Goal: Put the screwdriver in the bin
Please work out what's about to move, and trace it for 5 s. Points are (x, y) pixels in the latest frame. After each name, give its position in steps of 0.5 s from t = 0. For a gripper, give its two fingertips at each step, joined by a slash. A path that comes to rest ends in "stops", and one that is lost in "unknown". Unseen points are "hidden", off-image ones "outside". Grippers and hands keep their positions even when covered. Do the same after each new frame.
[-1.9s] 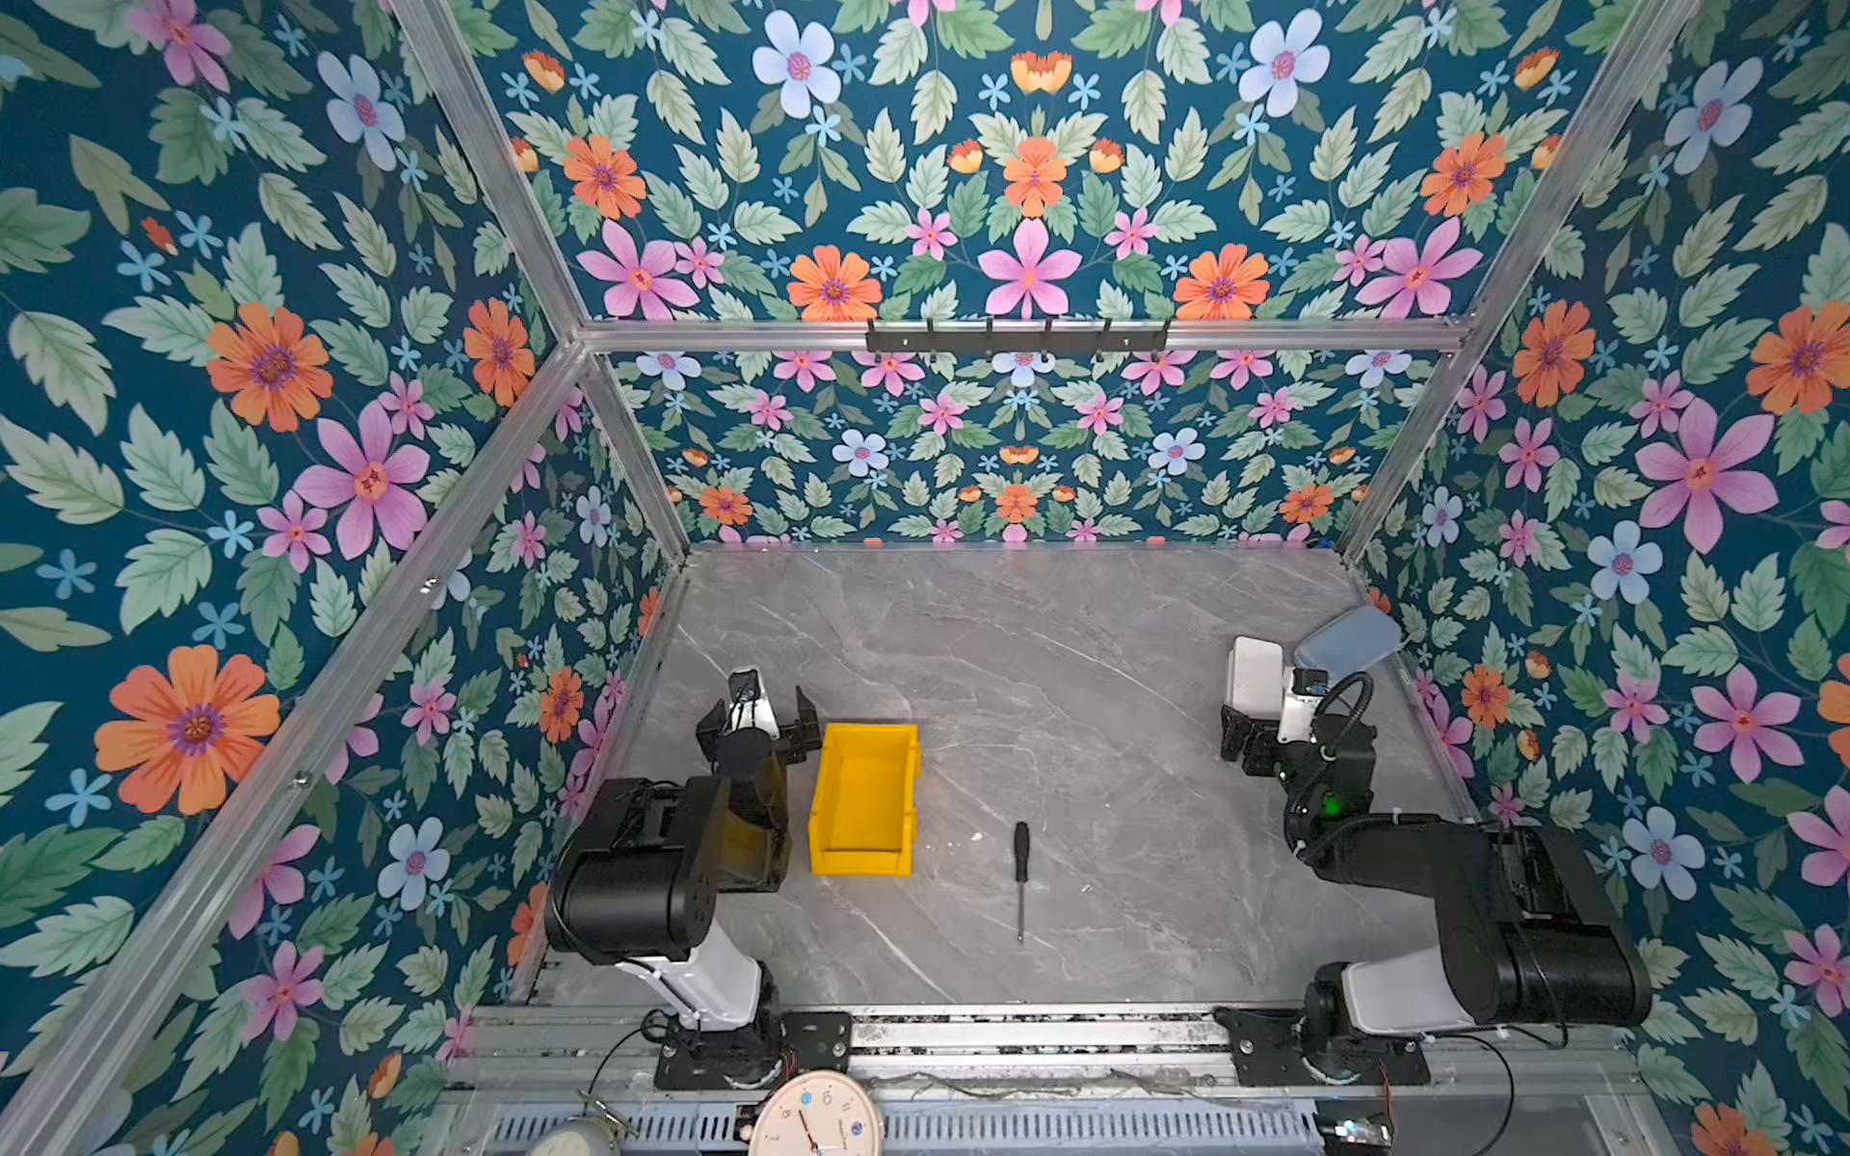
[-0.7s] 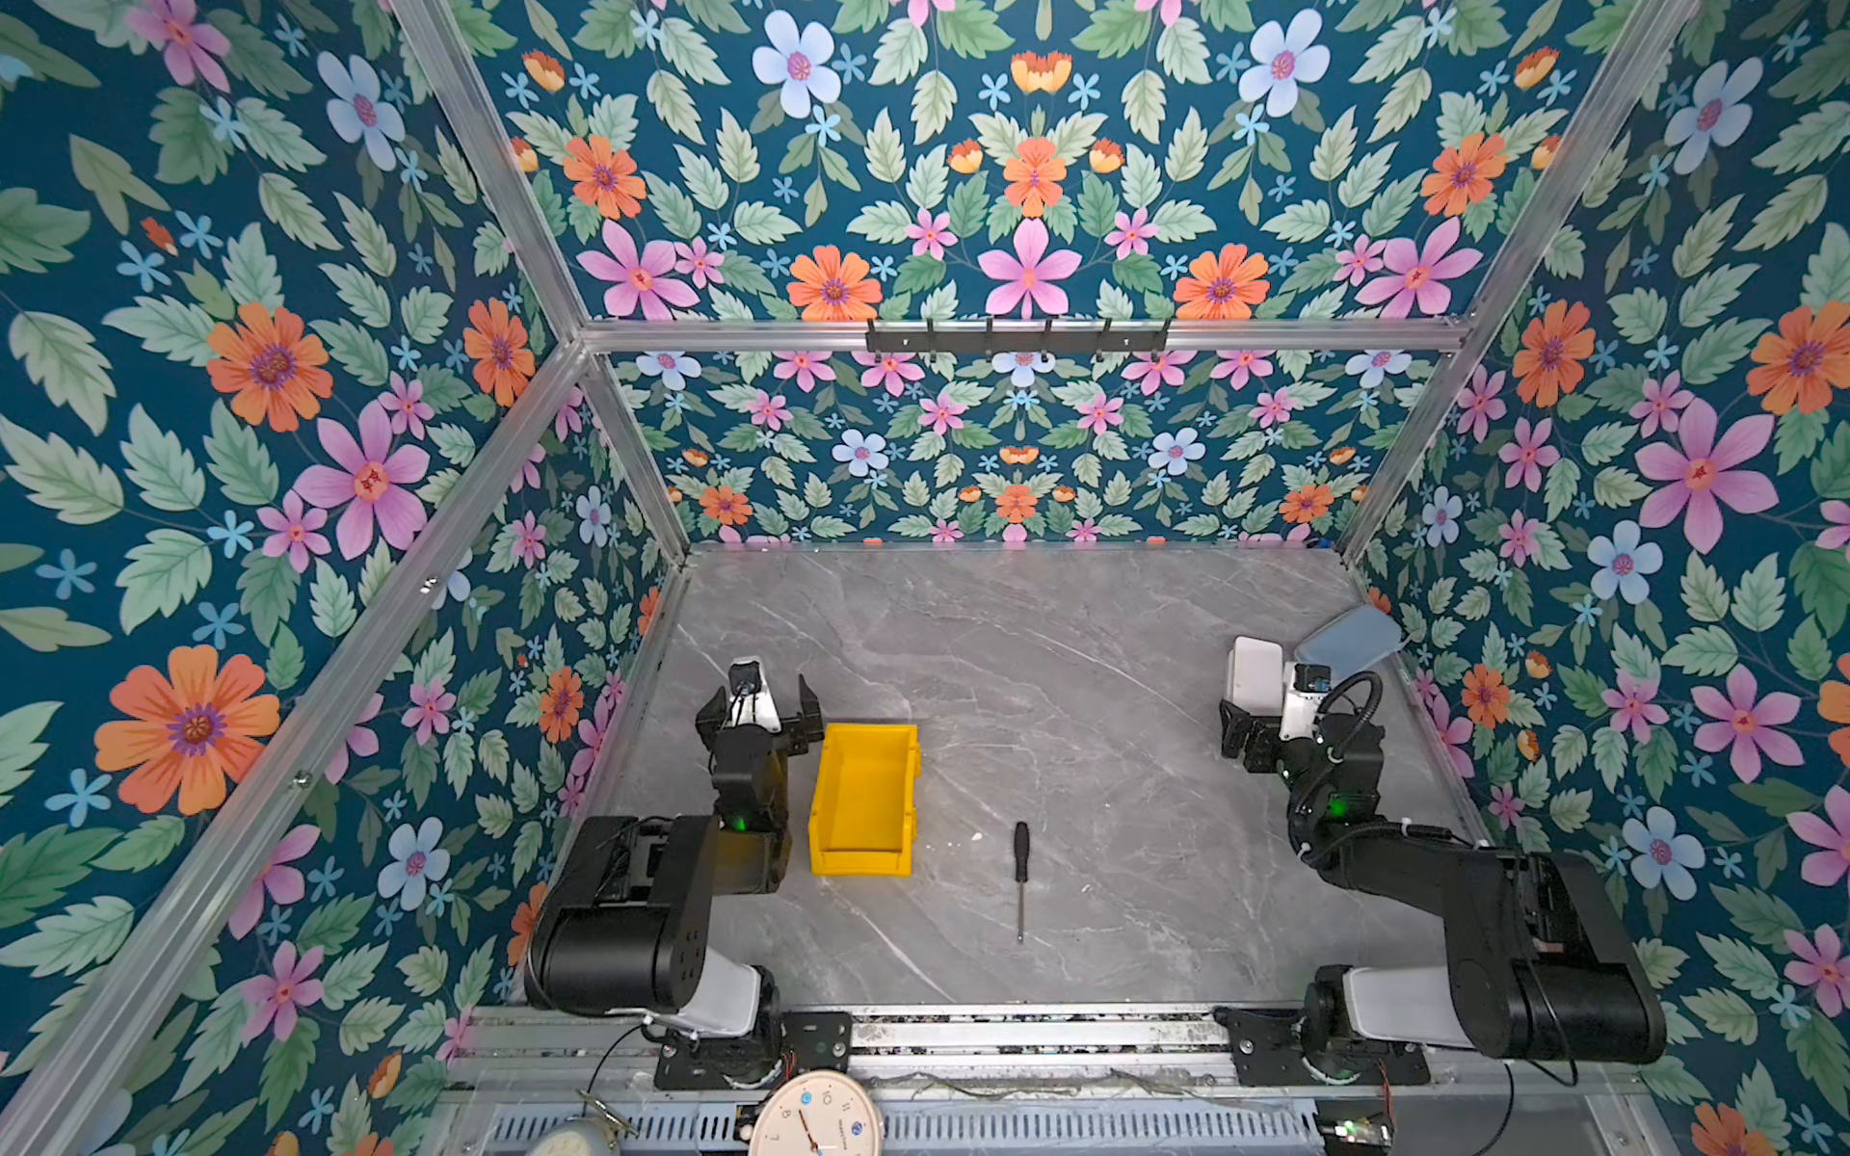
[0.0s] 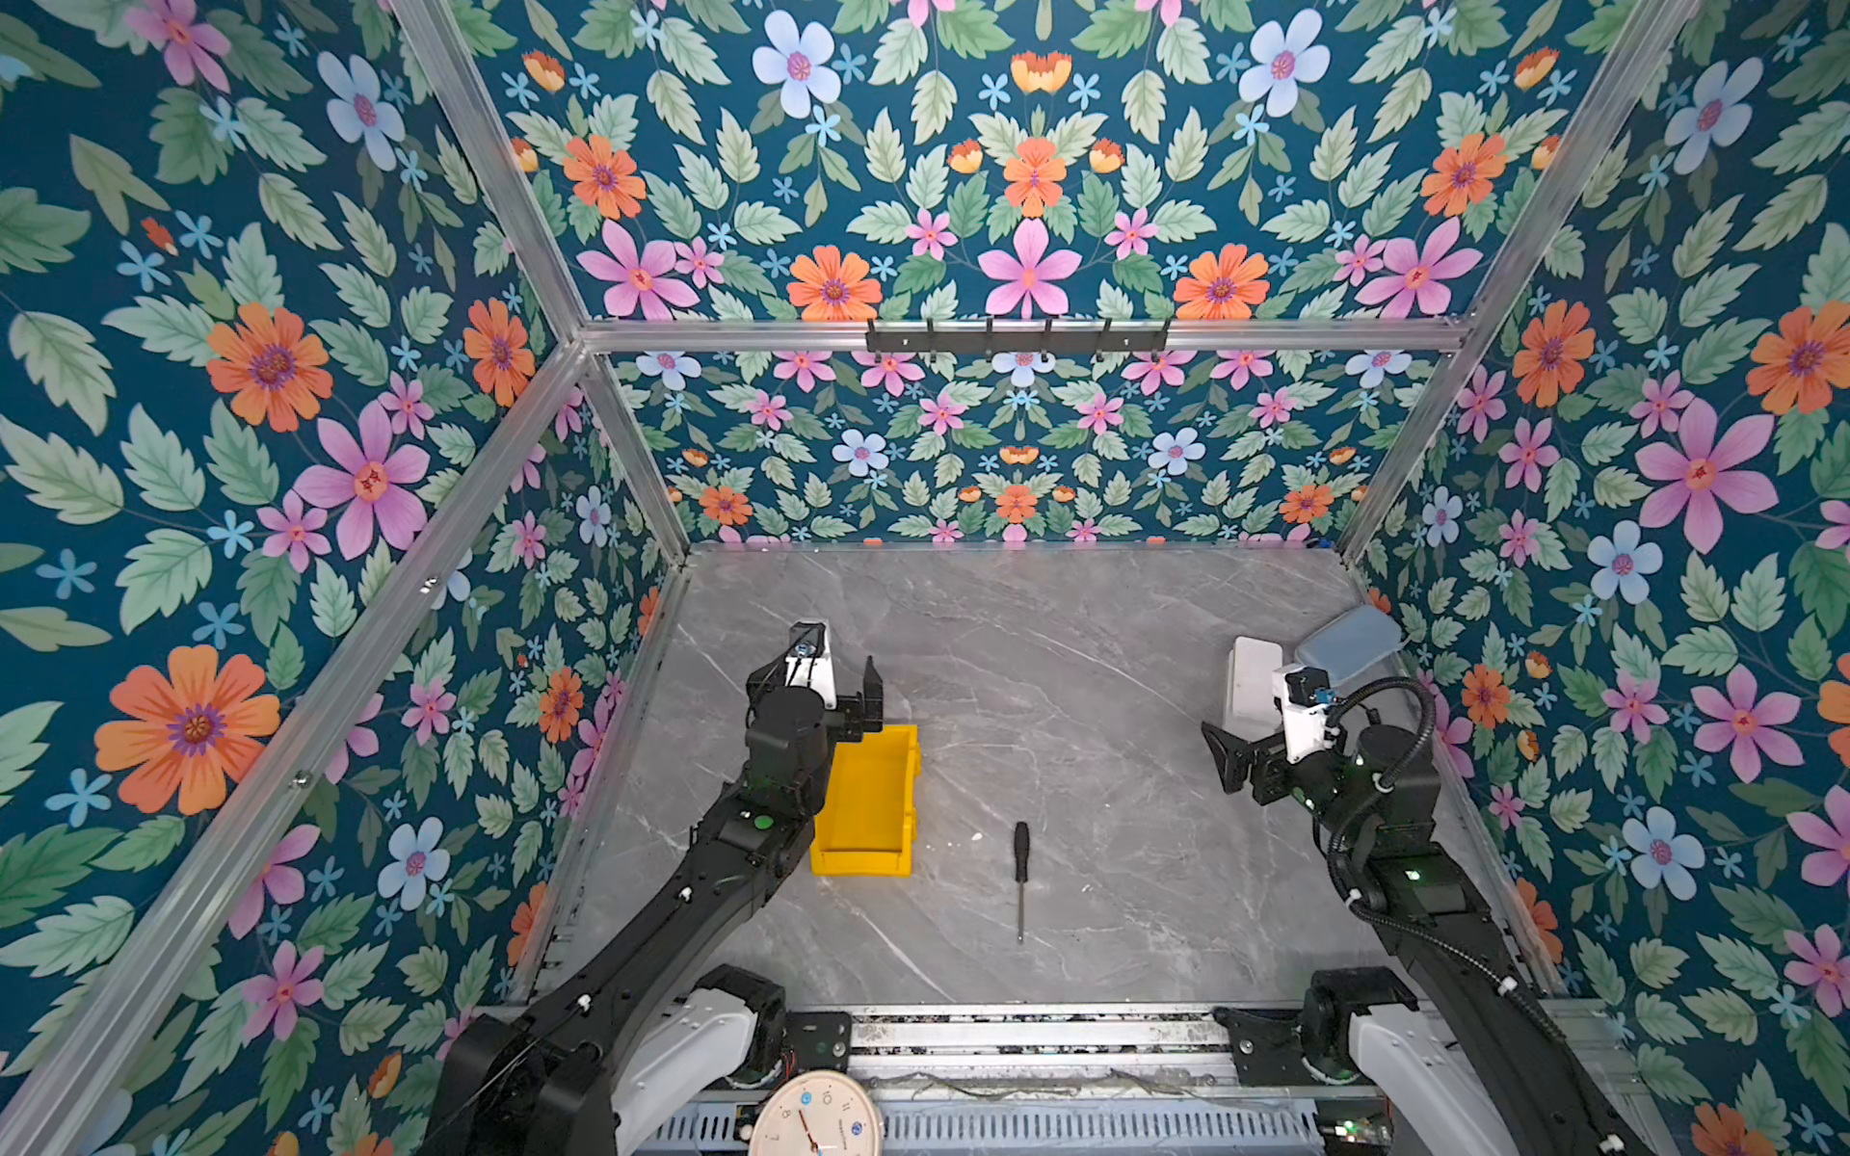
black-handled screwdriver: (1020, 876) (1020, 876) (1020, 876) (1020, 876) (1020, 876) (1020, 876) (1020, 874) (1022, 852) (1019, 814) (966, 772) (907, 763)
robot's left gripper: (790, 657)/(870, 661) (910, 696)/(987, 714) (988, 759)/(1064, 773) (1001, 821)/(1071, 826) (1000, 852)/(1046, 855) (1009, 863)/(1035, 865) (1017, 863)/(1022, 863) (1020, 839)/(1030, 840) (1017, 802)/(1027, 802) (977, 758)/(988, 758) (892, 750)/(902, 751)
robot's right gripper: (1206, 725)/(1275, 699) (1174, 815)/(1215, 748) (1177, 889)/(1193, 798) (1181, 924)/(1187, 824) (1176, 934)/(1178, 835) (1173, 938)/(1174, 839) (1169, 934)/(1170, 837) (1168, 932)/(1169, 834) (1156, 915)/(1161, 818) (1118, 892)/(1124, 795) (1100, 881)/(1107, 784)

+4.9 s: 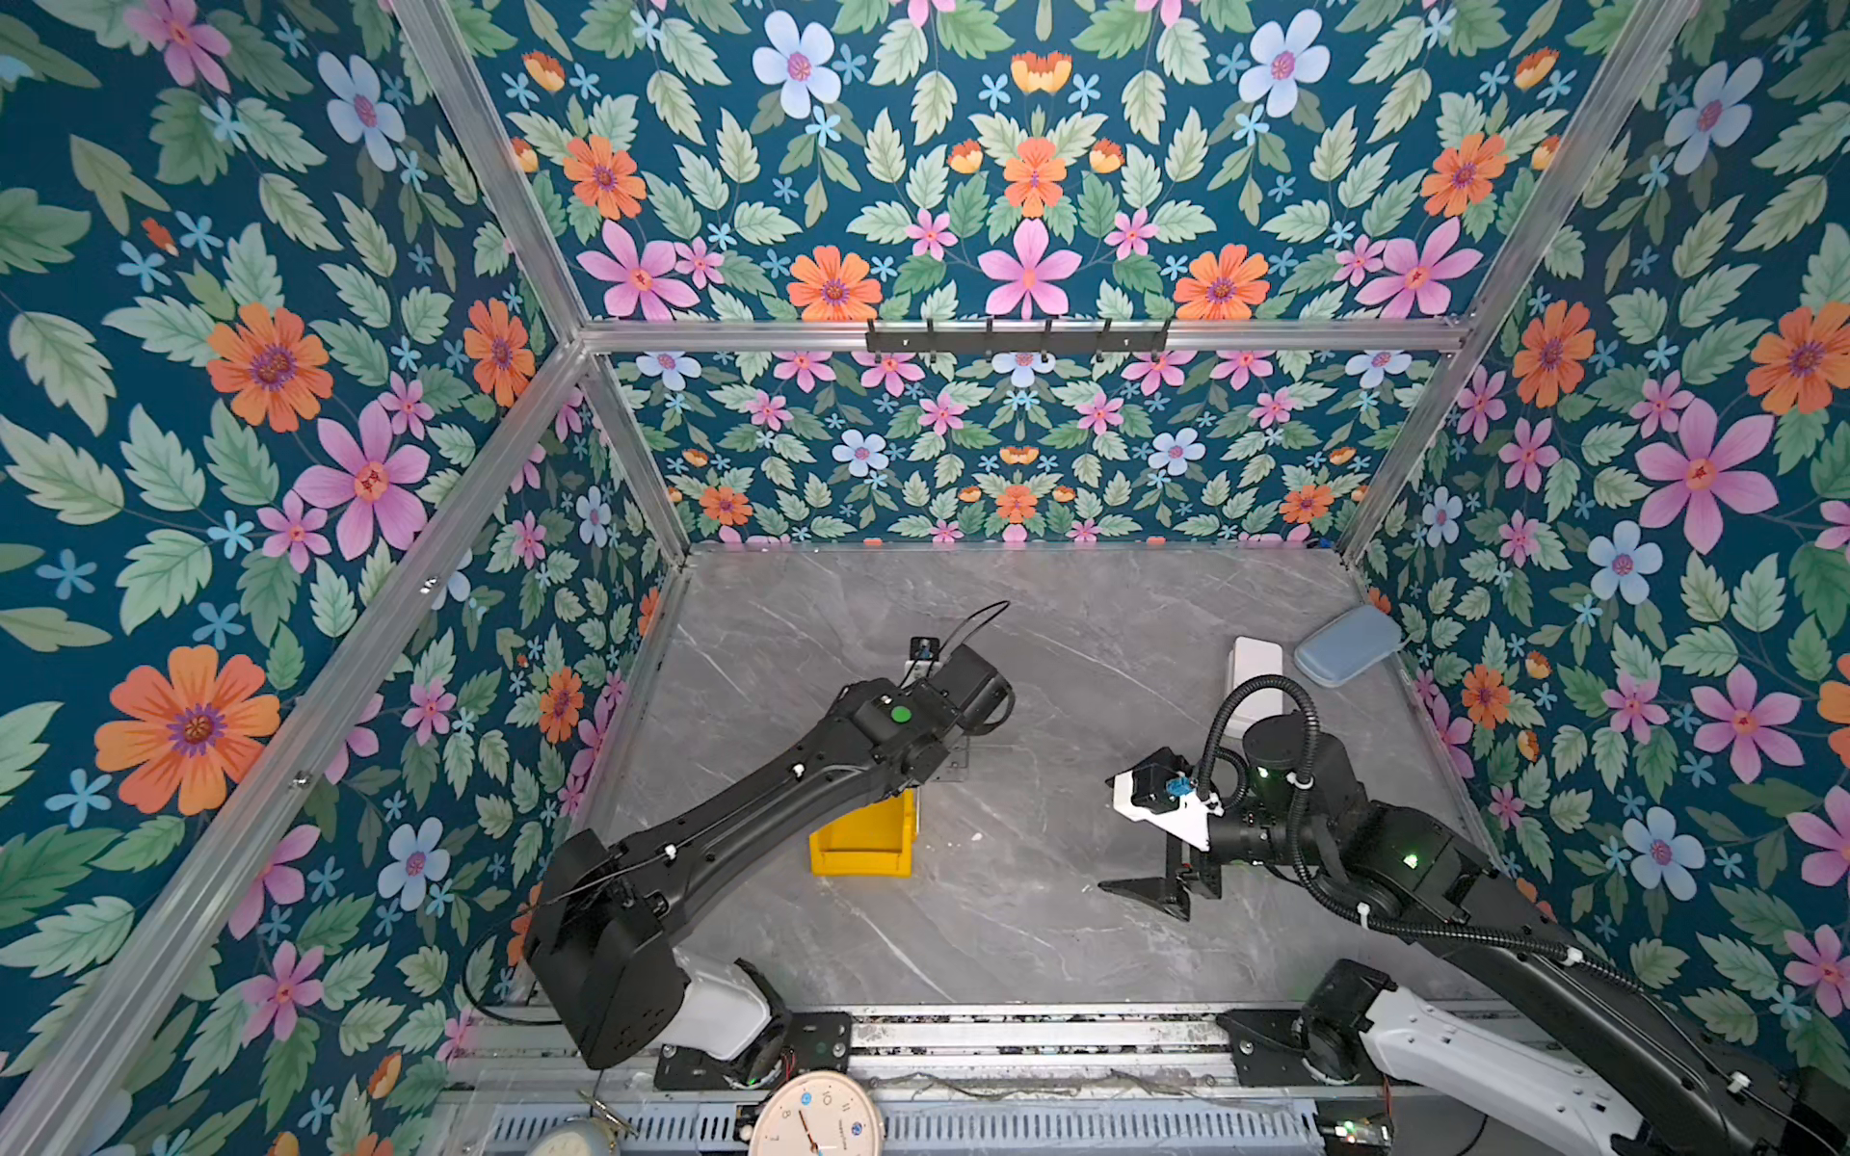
black-handled screwdriver: (914, 760) (887, 770) (873, 785) (878, 800) (868, 797) stops
robot's left gripper: (917, 748)/(927, 749) (865, 756)/(875, 758) (876, 764)/(885, 767) (883, 779)/(892, 782) (872, 770)/(904, 778) (853, 704)/(917, 713) (799, 651)/(880, 651) (736, 692)/(815, 685) (723, 732)/(798, 724) (737, 700)/(810, 694) (728, 698)/(799, 688)
robot's right gripper: (1101, 882)/(1108, 786) (1098, 886)/(1104, 788) (1106, 895)/(1111, 796) (1105, 896)/(1110, 797) (1099, 890)/(1106, 791) (1088, 854)/(1109, 763) (1106, 780)/(1154, 711) (1202, 728)/(1270, 706) (1225, 733)/(1296, 729) (1223, 720)/(1291, 719) (1222, 709)/(1290, 708)

